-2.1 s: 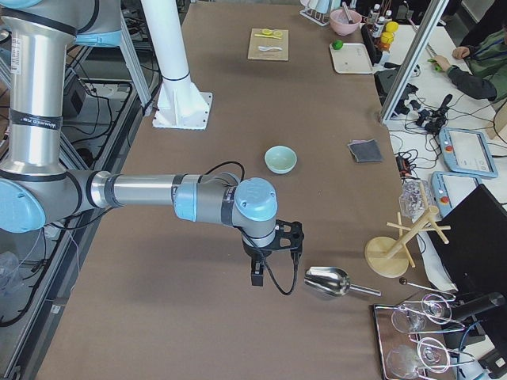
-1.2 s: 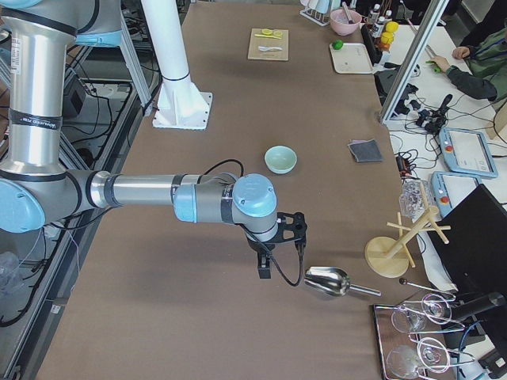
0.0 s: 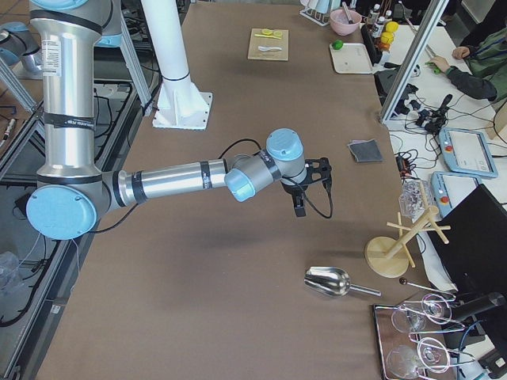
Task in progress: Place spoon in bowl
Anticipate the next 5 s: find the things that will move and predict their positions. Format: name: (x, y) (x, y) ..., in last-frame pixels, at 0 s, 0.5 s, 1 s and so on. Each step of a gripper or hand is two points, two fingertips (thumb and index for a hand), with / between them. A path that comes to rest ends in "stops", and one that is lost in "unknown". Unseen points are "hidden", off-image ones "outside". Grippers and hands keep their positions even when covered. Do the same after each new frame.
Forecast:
mint green bowl: hidden hidden (280, 159) (280, 159) (281, 152) (281, 135) (279, 124) (276, 116) (273, 108) stops
robot's left gripper: outside outside outside/(291, 1) outside/(290, 1) outside/(290, 1) outside/(290, 1) outside/(290, 2) outside/(289, 3) outside/(289, 4) (280, 13)/(280, 16) (271, 31)/(273, 36)
robot's right gripper: (299, 188)/(302, 213) (298, 171)/(296, 192) (289, 156)/(285, 173) (280, 163)/(277, 177) (277, 168)/(275, 176) (278, 152)/(278, 153) (271, 118)/(270, 119) (270, 111)/(269, 113) (284, 96)/(281, 107) (307, 112)/(308, 129) (312, 150)/(319, 171)

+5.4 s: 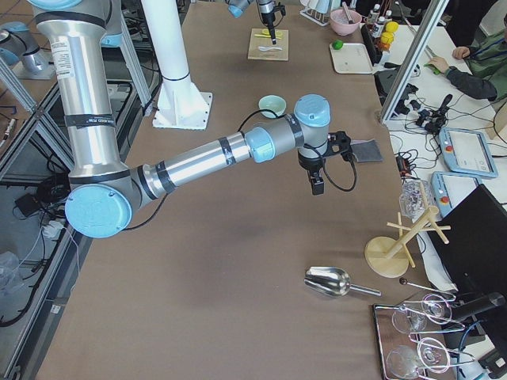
white spoon: (269, 48) (269, 48) (269, 48) (271, 56) (274, 71) (276, 86) (275, 103) stops
hand on the right: (458, 57)/(453, 55) (458, 57)/(453, 55) (458, 57)/(453, 55) (458, 57)/(453, 55) (458, 57)/(453, 55) (458, 57)/(453, 55) (458, 57)/(453, 55) (458, 57)/(453, 55) (458, 57)/(454, 55) (477, 37)/(474, 33) (495, 17)/(494, 12)
robot's left gripper: (272, 38)/(274, 43) (274, 44)/(274, 48) (274, 46)/(274, 48) (276, 49)/(277, 50) (286, 64)/(286, 65) (282, 86)/(283, 87) (277, 96)/(278, 97) (275, 89)/(279, 93) (282, 54)/(283, 62) (293, 8)/(289, 16) outside
robot's right gripper: (308, 169)/(315, 192) (306, 174)/(313, 197) (306, 174)/(313, 197) (306, 175)/(312, 198) (303, 177)/(309, 201) (302, 179)/(308, 203) (301, 179)/(307, 203) (301, 180)/(307, 204) (297, 194)/(300, 218) (283, 216)/(284, 242) (276, 226)/(277, 253)

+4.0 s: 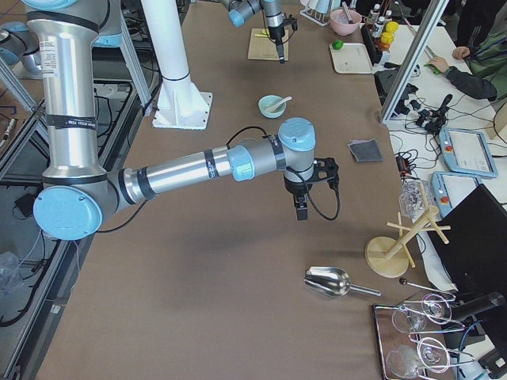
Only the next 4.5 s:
hand on the right: (458, 57)/(453, 55) (476, 37)/(473, 34) (495, 17)/(493, 12) (503, 9)/(502, 3) (501, 10)/(501, 5) stops
robot's left gripper: (282, 55)/(283, 63) (293, 9)/(289, 17) outside outside outside outside outside stops
robot's right gripper: (297, 193)/(301, 218) (284, 215)/(285, 241) (276, 226)/(277, 253) (273, 233)/(274, 260) (272, 235)/(272, 262) (272, 236)/(272, 263) stops

